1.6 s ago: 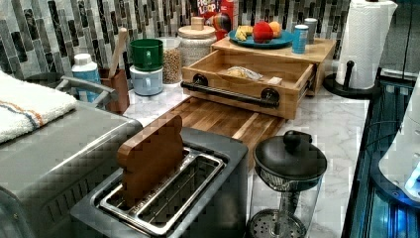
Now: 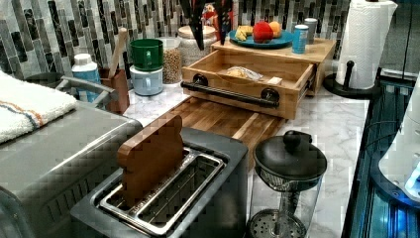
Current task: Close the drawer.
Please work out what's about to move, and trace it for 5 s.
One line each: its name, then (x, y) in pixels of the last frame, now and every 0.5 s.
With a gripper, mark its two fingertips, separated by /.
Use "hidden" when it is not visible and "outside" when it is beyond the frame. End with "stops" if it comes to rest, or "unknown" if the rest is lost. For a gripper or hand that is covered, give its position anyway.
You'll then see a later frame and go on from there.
wooden drawer with black handle: (249, 82) (249, 82) (249, 82) (249, 82) (251, 80) (253, 78) (258, 74) (263, 69) (268, 64) stops
black robot gripper: (200, 50)/(222, 45) (208, 74)/(215, 72) (209, 90)/(213, 89) (214, 105)/(218, 104) (221, 105)/(224, 105) (227, 101)/(230, 101) (233, 93)/(237, 93) (239, 83)/(243, 83) (245, 74)/(249, 74) (244, 74)/(247, 74) (242, 76)/(245, 76)

